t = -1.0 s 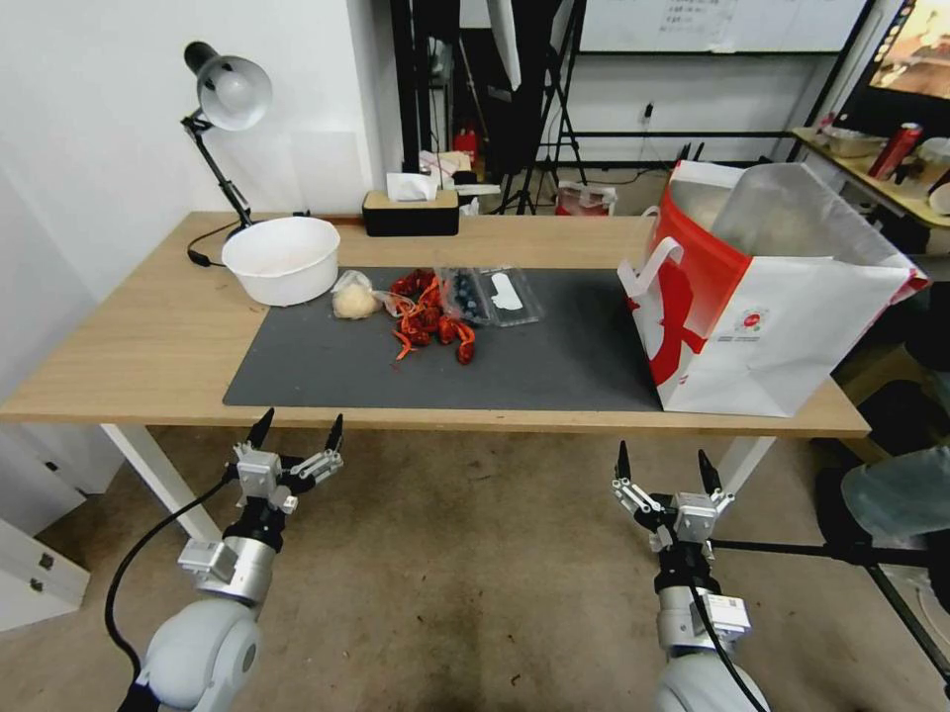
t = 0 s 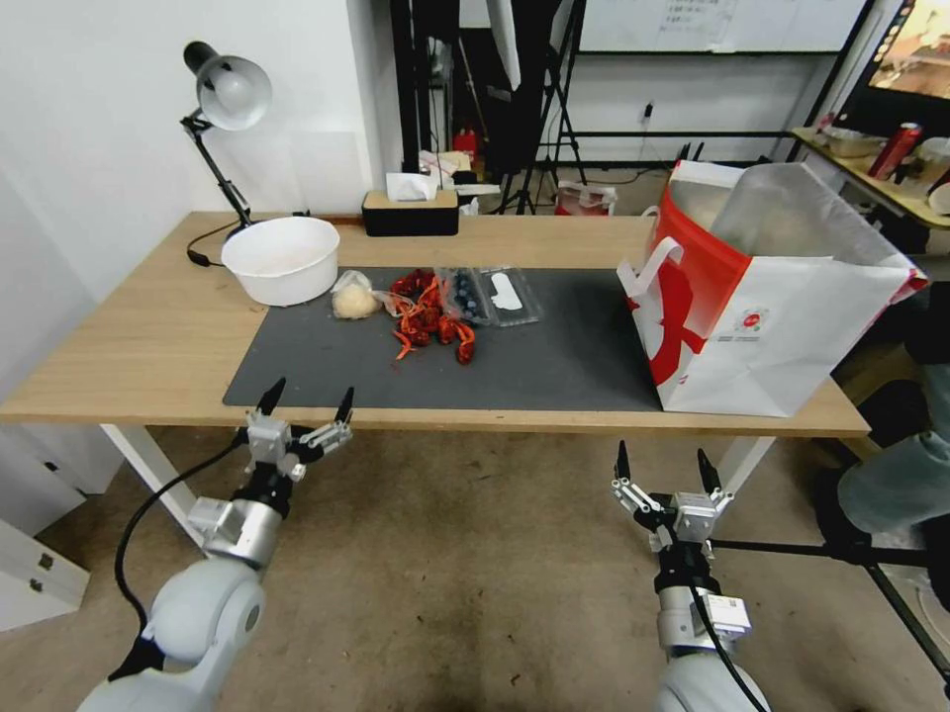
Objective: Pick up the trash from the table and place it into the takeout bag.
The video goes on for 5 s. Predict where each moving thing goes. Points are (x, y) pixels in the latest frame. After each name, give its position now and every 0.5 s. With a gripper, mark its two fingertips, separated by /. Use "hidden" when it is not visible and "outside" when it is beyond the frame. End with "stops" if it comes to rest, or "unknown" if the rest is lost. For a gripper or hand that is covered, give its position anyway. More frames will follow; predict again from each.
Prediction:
bun in clear plastic bag: (355, 298) (355, 298) (355, 298) (355, 297) (356, 296) (357, 294) (358, 290) (360, 287) (375, 247) (483, 215) (614, 188)
robot's left gripper: (285, 386)/(350, 395) (316, 354)/(374, 363) (312, 324)/(367, 329) (318, 312)/(370, 316) (330, 305)/(379, 310) (338, 299)/(379, 303) (345, 299)/(367, 302) (360, 298)/(360, 298) (364, 253)/(364, 253) (461, 183)/(461, 183) (650, 140)/(650, 141)

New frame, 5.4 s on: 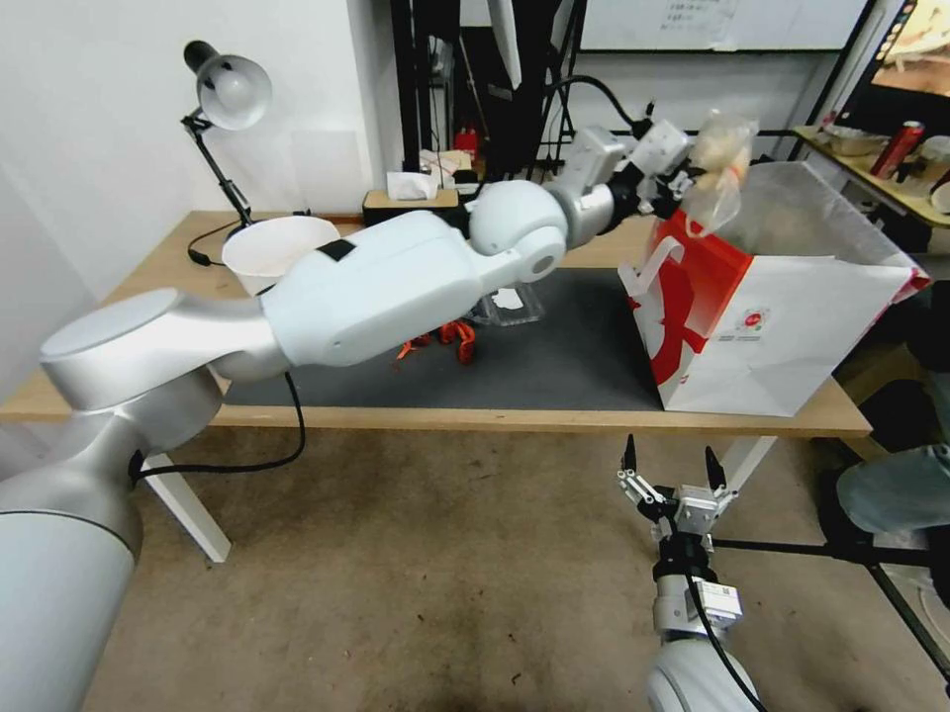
robot's left gripper: (714, 170)/(714, 170) (726, 205)/(726, 205) (716, 194)/(732, 210) (698, 156)/(758, 193) (611, 137)/(684, 153) (497, 173)/(558, 179) (432, 204)/(489, 209) (388, 253)/(445, 262) (318, 301)/(380, 312) (284, 347)/(349, 353) (258, 393)/(326, 398)

